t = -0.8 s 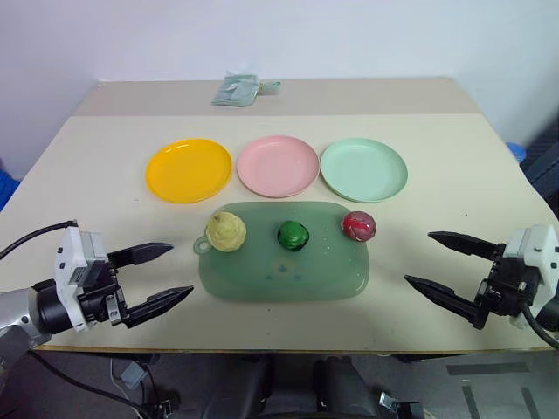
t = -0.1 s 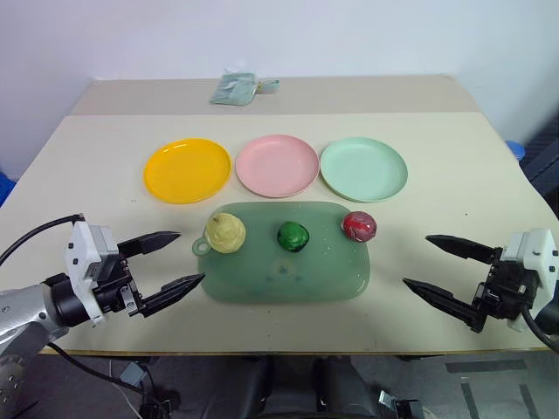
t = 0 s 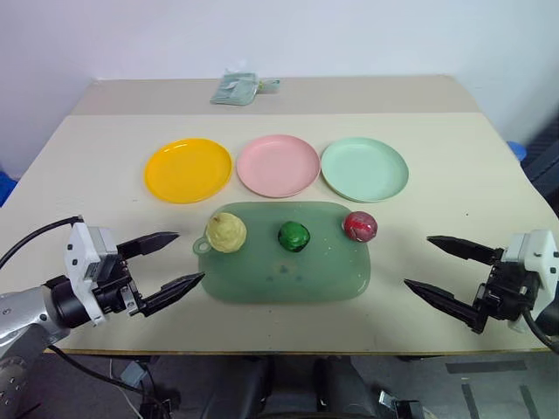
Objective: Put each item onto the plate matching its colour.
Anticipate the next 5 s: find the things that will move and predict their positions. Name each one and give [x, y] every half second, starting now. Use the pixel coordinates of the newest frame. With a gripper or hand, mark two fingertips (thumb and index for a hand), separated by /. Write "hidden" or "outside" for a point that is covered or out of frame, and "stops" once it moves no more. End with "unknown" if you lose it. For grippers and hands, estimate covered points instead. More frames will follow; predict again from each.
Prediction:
yellow pear: [225, 232] [225, 232] [224, 226] [202, 202] [188, 154] [191, 153] [194, 158] [190, 160] [188, 161] [188, 161] [182, 162]
green lime: [293, 236] [293, 236] [293, 236] [293, 236] [293, 236] [293, 236] [293, 236] [291, 235] [290, 227] [307, 181] [338, 141]
yellow plate: [189, 170] [189, 170] [189, 170] [187, 167] [187, 164] [185, 164] [184, 164] [181, 165] [179, 166] [179, 166] [173, 168]
left gripper: [180, 235]/[205, 273] [189, 210]/[225, 227] [197, 218]/[233, 233] [182, 203]/[211, 205] [173, 156]/[197, 152] [176, 155]/[209, 152] [197, 189]/[228, 203] [204, 227]/[221, 263] [206, 233]/[220, 276] [217, 218]/[238, 256] [228, 207]/[255, 240]
right gripper: [427, 238]/[404, 280] [369, 203]/[351, 249] [346, 198]/[334, 244] [346, 195]/[332, 241] [344, 184]/[327, 229] [343, 180]/[323, 221] [332, 185]/[310, 224] [308, 200]/[286, 235] [297, 208]/[275, 235] [311, 171]/[289, 191] [341, 131]/[315, 144]

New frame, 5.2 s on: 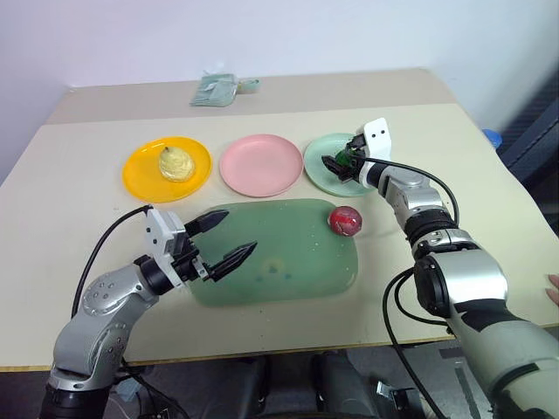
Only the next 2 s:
round red fruit: [345, 221] [352, 223] [351, 223] [336, 191] [273, 148]
left gripper: [229, 211]/[257, 243] [225, 224]/[249, 257] [233, 223]/[255, 256] [228, 229]/[252, 259] [169, 218]/[207, 229]
right gripper: [348, 146]/[321, 157] [366, 168]/[341, 189] [353, 209]/[333, 229] [344, 182]/[319, 196] [280, 142]/[258, 155]
human hand: [547, 290]/[549, 276] outside outside outside [556, 298]/[557, 284]

